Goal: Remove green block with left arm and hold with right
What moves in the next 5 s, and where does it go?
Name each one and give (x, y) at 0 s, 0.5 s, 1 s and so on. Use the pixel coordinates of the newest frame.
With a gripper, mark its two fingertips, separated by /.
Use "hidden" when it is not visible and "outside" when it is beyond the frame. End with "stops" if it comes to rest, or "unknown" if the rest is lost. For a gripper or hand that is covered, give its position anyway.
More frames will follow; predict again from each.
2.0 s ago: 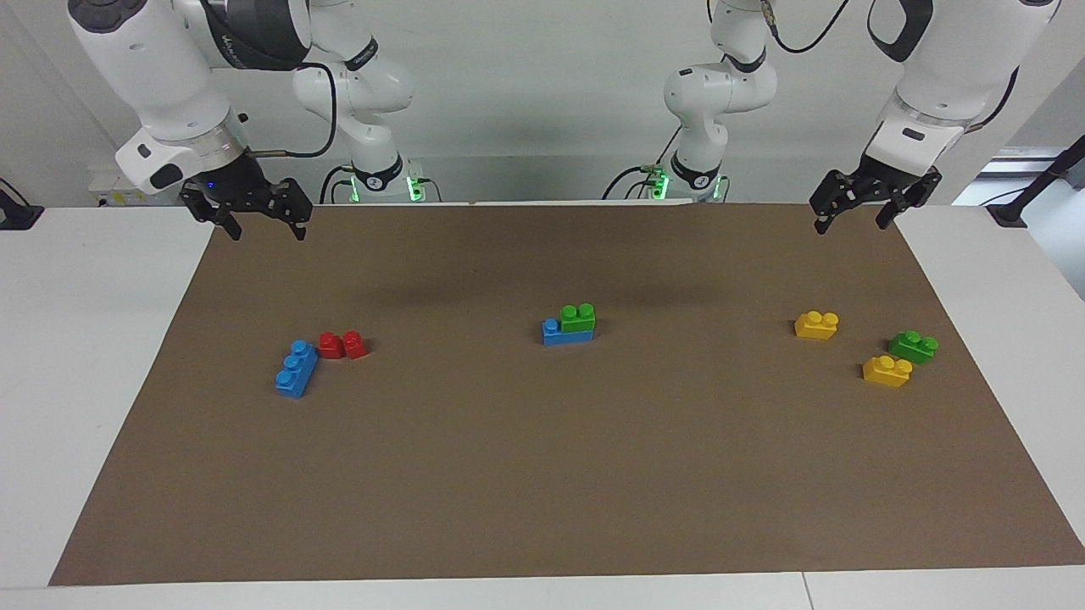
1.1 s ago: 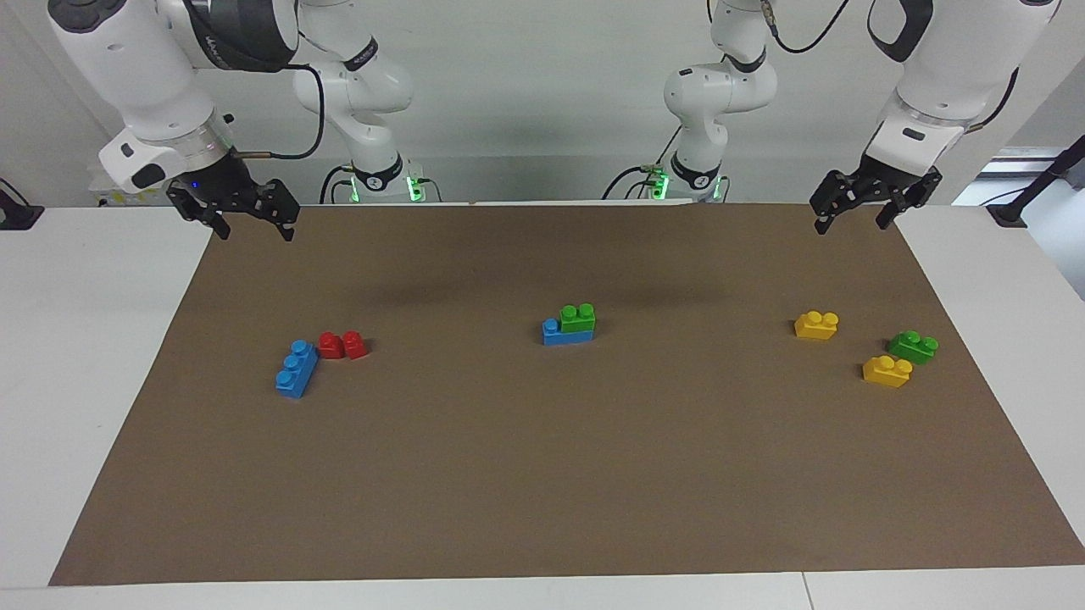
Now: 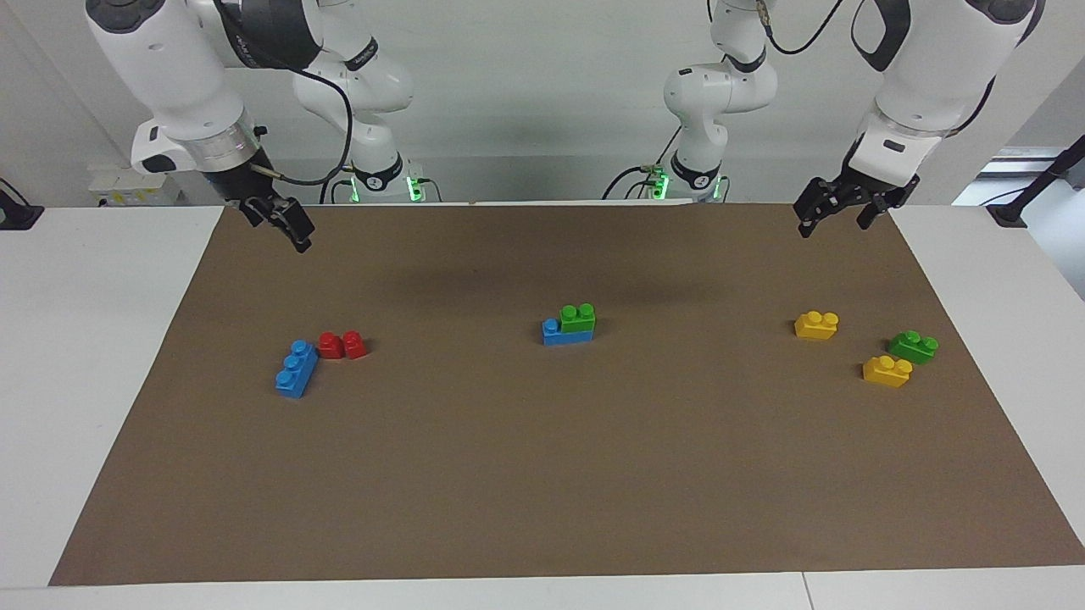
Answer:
robot's left gripper: (806, 233)/(860, 224) (741, 234)/(784, 213) (712, 240)/(737, 208) (670, 249)/(675, 213) (631, 259)/(625, 223) (613, 291)/(602, 254) (605, 300)/(592, 263) (599, 313)/(586, 276) (601, 321)/(587, 284) (600, 328)/(584, 292) (601, 339)/(585, 303)
robot's right gripper: (261, 224)/(305, 247) (311, 218)/(335, 251) (356, 224)/(368, 263) (408, 239)/(413, 283) (440, 252)/(443, 296) (471, 262)/(474, 305) (496, 271)/(497, 312) (512, 282)/(512, 321) (522, 293)/(523, 331) (532, 308)/(533, 346) (537, 312)/(539, 349)

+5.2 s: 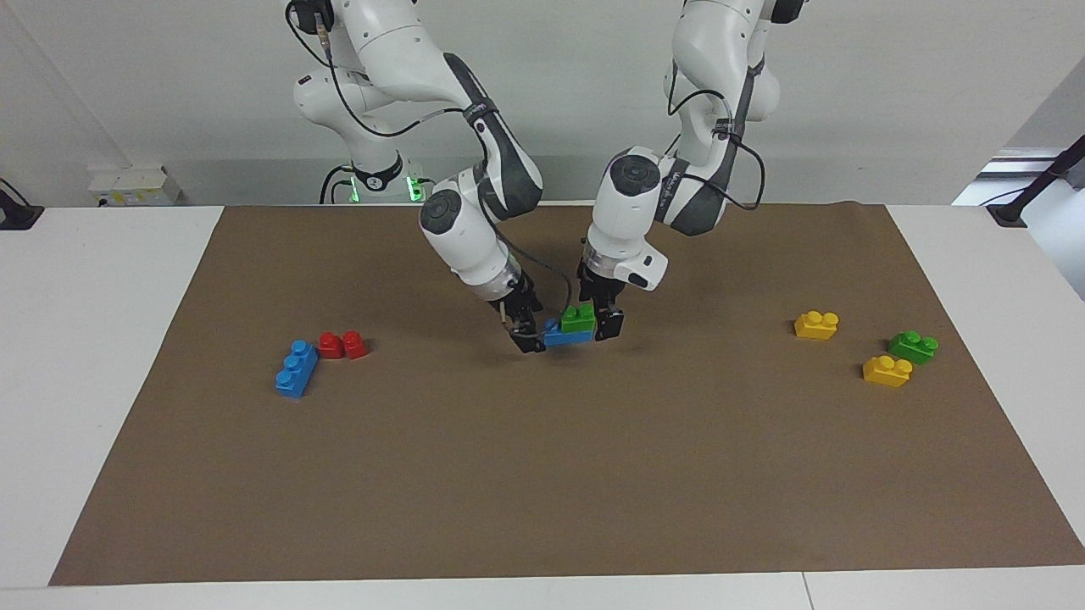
green block: (578, 317) (578, 317) (577, 318) (576, 319) (576, 322) (576, 325) (577, 325) (578, 325) (584, 320) (608, 311) (656, 322)
long blue block: (568, 332) (568, 332) (568, 332) (568, 333) (569, 336) (571, 339) (571, 339) (571, 339) (570, 339) (562, 341) (527, 343)
robot's left gripper: (601, 340)/(585, 304) (601, 340)/(584, 304) (598, 338)/(582, 303) (592, 336)/(576, 301) (592, 337)/(576, 301) (592, 338)/(575, 303) (586, 337)/(576, 315) (584, 335)/(580, 321) (588, 327)/(584, 313) (615, 317)/(610, 303) (664, 332)/(661, 317)
robot's right gripper: (540, 312)/(542, 349) (549, 317)/(551, 354) (554, 324)/(556, 354) (555, 331)/(556, 351) (556, 334)/(556, 350) (557, 335)/(556, 349) (557, 337)/(557, 350) (557, 337)/(557, 350) (557, 337)/(557, 350) (549, 341)/(549, 355) (513, 341)/(514, 357)

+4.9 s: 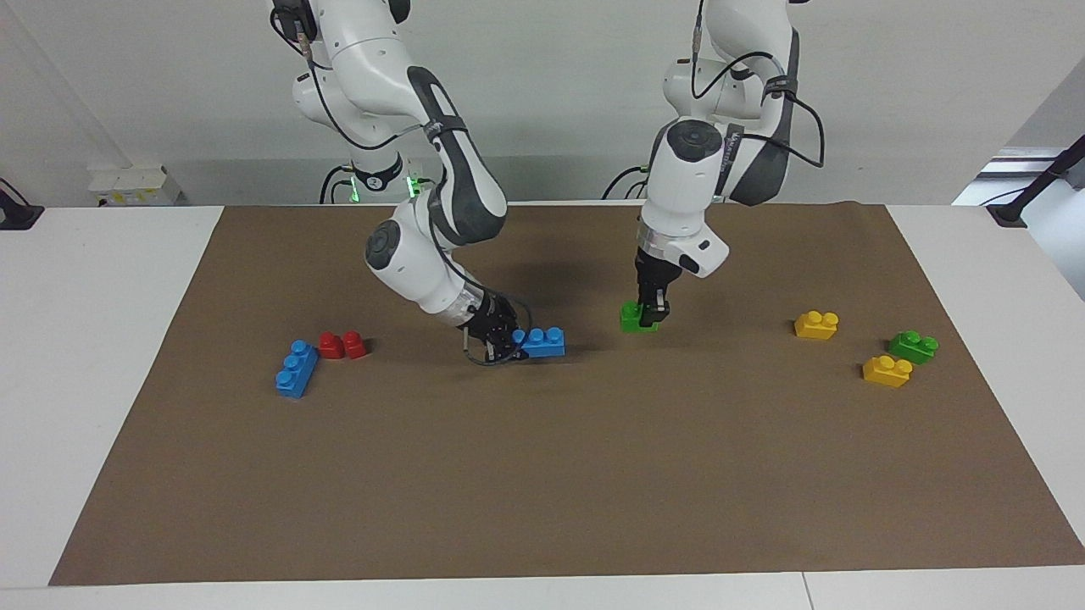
green block: (639, 317) (703, 331) (753, 337) (787, 340) (797, 359) (810, 374) stops
long blue block: (539, 342) (483, 348) (427, 359) (376, 372) (349, 381) (351, 388) stops
robot's left gripper: (646, 326)/(643, 312) (713, 342)/(710, 327) (762, 347)/(760, 332) (794, 350)/(795, 337) (803, 369)/(805, 356) (818, 384)/(820, 371) (822, 390)/(825, 377) (813, 394)/(821, 375) (820, 399)/(833, 368) (832, 379)/(846, 347) (839, 354)/(866, 327)
robot's right gripper: (525, 342)/(525, 357) (467, 346)/(468, 363) (414, 361)/(414, 378) (366, 373)/(365, 389) (341, 381)/(338, 397) (342, 387)/(339, 403) (345, 390)/(342, 405) (349, 381)/(345, 407) (340, 360)/(332, 400) (324, 325)/(320, 367) (288, 285)/(312, 312)

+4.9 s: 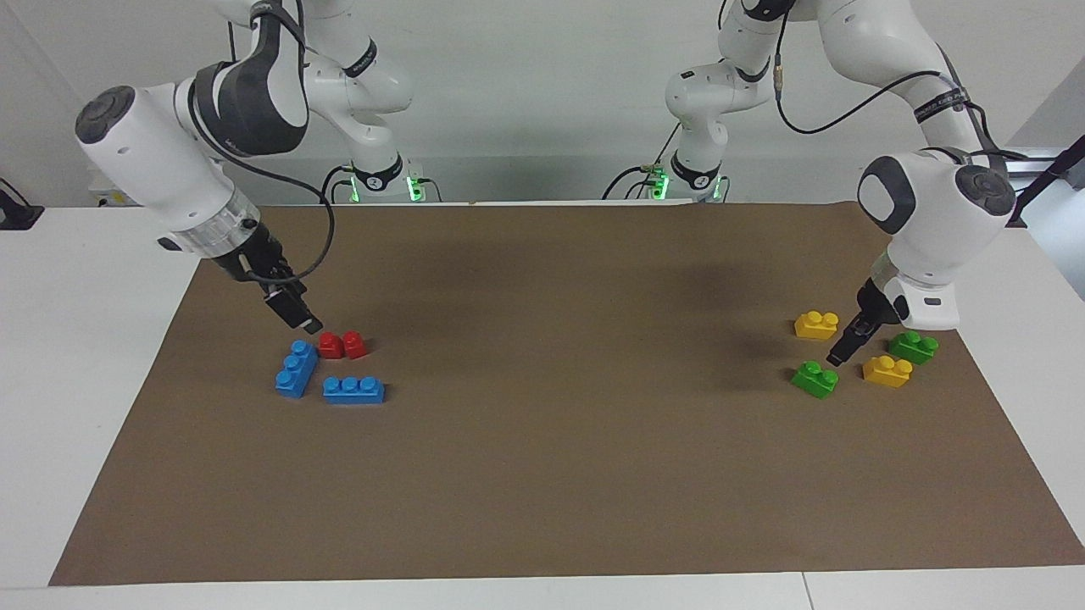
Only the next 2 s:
robot's left gripper: (837, 361)/(861, 332) (835, 320)/(875, 301) (822, 255)/(873, 244) (810, 228)/(863, 222) (811, 227)/(864, 222)
robot's right gripper: (301, 294)/(317, 327) (252, 256)/(303, 266) (241, 250)/(298, 251) (227, 248)/(287, 249) (222, 248)/(282, 249)

